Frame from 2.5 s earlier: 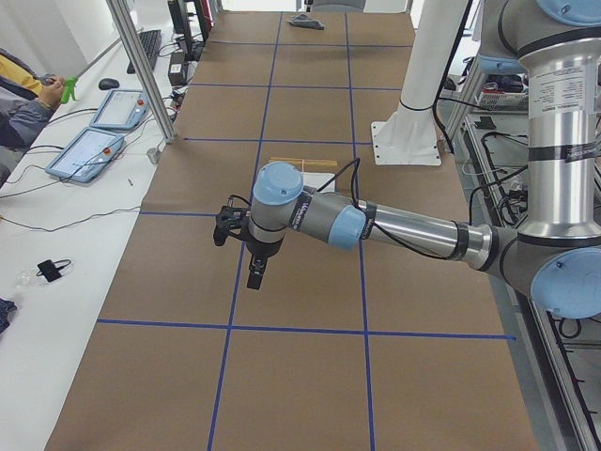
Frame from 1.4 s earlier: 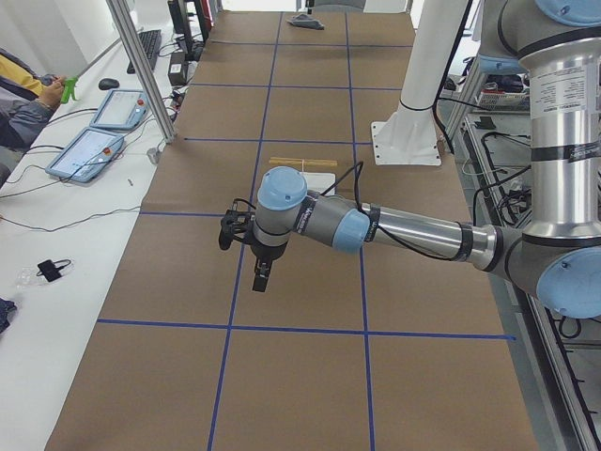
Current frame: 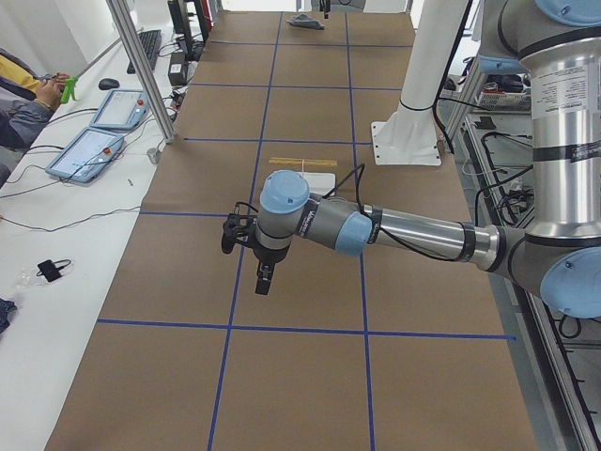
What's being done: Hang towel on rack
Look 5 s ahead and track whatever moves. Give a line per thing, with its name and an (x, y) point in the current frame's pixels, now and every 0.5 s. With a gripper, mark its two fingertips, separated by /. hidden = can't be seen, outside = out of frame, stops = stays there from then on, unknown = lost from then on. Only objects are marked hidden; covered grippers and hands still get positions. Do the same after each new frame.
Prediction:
dark grey towel: (305, 22) (305, 22) (305, 22) (305, 22) (305, 22) (305, 22) (305, 22) (305, 22) (302, 22) (296, 22) (278, 29)
robot's left gripper: (260, 290)/(266, 258) (260, 289)/(266, 258) (260, 288)/(266, 257) (260, 289)/(266, 258) (260, 289)/(266, 257) (260, 289)/(266, 257) (260, 289)/(266, 257) (259, 288)/(265, 256) (259, 288)/(265, 256) (253, 279)/(260, 248) (235, 233)/(239, 201)
robot's right gripper: (327, 23)/(323, 16) (326, 22)/(322, 15) (323, 22)/(324, 15) (321, 23)/(324, 18) (320, 25)/(323, 20) (319, 26)/(323, 21) (316, 27)/(319, 22) (317, 28)/(320, 25) (318, 28)/(318, 27) (303, 22)/(304, 22) (276, 16)/(277, 16)

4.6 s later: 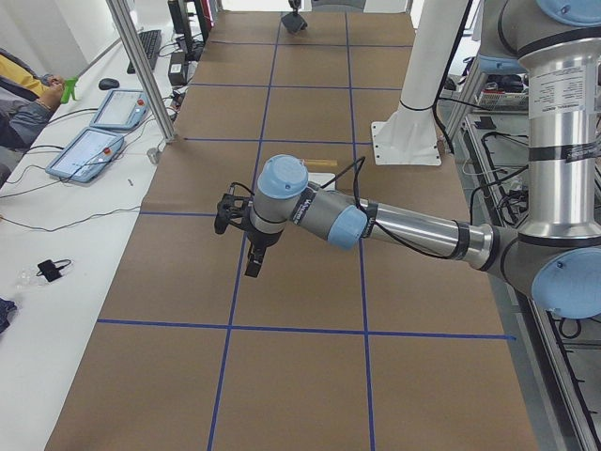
dark grey towel: (294, 23) (272, 32) (255, 42) (250, 56) (249, 67) (251, 75) (253, 83) (257, 83) (259, 83) stops
robot's left gripper: (249, 271)/(257, 240) (231, 217)/(233, 186) (223, 167)/(224, 138) (233, 130)/(234, 103) (255, 106)/(245, 81) (272, 95)/(256, 75) (274, 95)/(257, 77) (269, 92)/(252, 74) (268, 89)/(251, 73) (266, 87)/(252, 73) (265, 85)/(252, 73)
robot's right gripper: (297, 20)/(297, 20) (269, 18)/(269, 18) (255, 33)/(255, 33) (252, 51)/(253, 51) (252, 64)/(253, 64) (253, 72)/(253, 72) (254, 77)/(255, 77) (258, 75)/(259, 75) stops

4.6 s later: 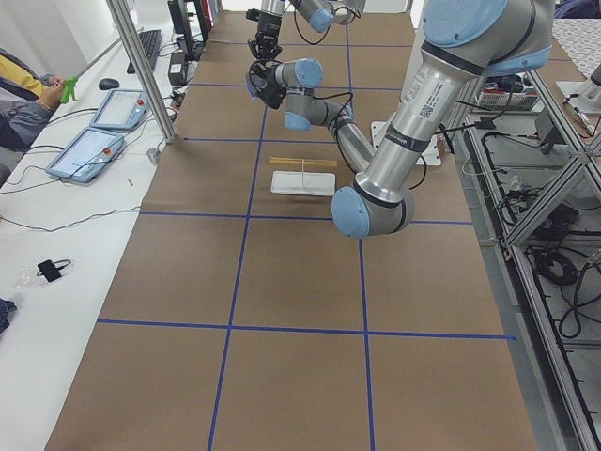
dark grey towel: (260, 83) (263, 83) (265, 84) (269, 87) (282, 106) (294, 125) (303, 142) (296, 151) (293, 159) (291, 166) (291, 169)
robot's left gripper: (266, 86)/(252, 73) (263, 83)/(254, 75) (259, 79)/(258, 79) (259, 82)/(258, 81) (262, 93)/(261, 92) (286, 110)/(286, 109) (296, 126)/(296, 125) (292, 139)/(291, 137) (292, 157)/(292, 156) (292, 167)/(292, 166) (293, 183)/(291, 170)
robot's right gripper: (260, 74)/(261, 74) (264, 73)/(265, 74) (265, 73)/(266, 73) (263, 71)/(270, 73) (264, 59)/(282, 62) (266, 55)/(283, 58) (261, 45)/(277, 48) (258, 41)/(273, 42) (257, 38)/(271, 38) stops

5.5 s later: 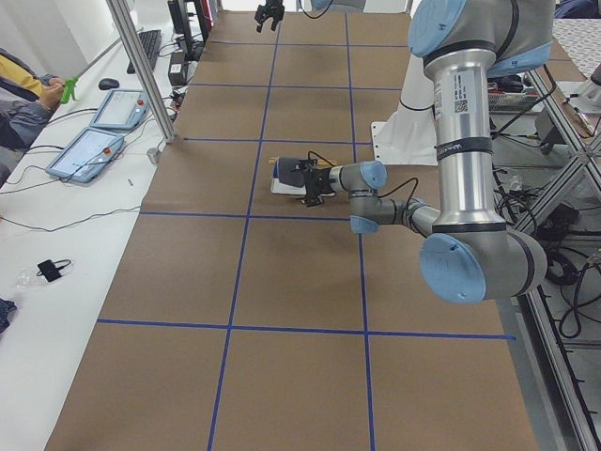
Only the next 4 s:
robot's left gripper: (296, 197)/(292, 172) (273, 207)/(274, 181) (232, 248)/(238, 223) (238, 289)/(249, 262) (245, 288)/(255, 257) (250, 292)/(259, 261) (251, 300)/(259, 269) (244, 308)/(254, 277) (235, 293)/(247, 264)
robot's right gripper: (260, 35)/(273, 34) (264, 32)/(274, 27) (272, 26)/(277, 18) (282, 19)/(284, 11) (293, 16)/(293, 7) (302, 20)/(302, 12) stops

